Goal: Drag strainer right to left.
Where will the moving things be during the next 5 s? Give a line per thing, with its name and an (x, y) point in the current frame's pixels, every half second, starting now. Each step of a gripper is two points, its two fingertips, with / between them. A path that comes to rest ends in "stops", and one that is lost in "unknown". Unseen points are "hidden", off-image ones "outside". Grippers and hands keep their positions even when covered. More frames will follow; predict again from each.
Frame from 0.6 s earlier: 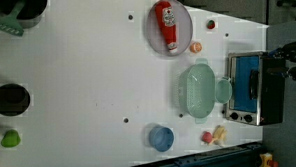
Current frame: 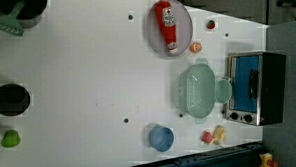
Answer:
green oval strainer: (197, 91) (197, 91) (197, 91) (196, 91) (195, 90) (193, 90) (182, 91) (170, 91) (159, 90) (145, 86) (127, 88)
black robot gripper: outside outside outside (197, 82)/(201, 101) (190, 82)/(192, 101) (184, 82)/(183, 101) (170, 82)/(170, 102) (156, 82)/(157, 103) (144, 79)/(145, 101) (128, 75)/(129, 98) (107, 77)/(109, 101)

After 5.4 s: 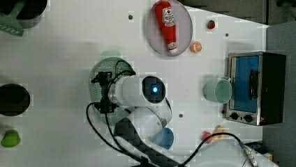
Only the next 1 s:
black robot gripper: (91, 81)/(94, 105) (126, 74)/(133, 99) (160, 66)/(171, 93)

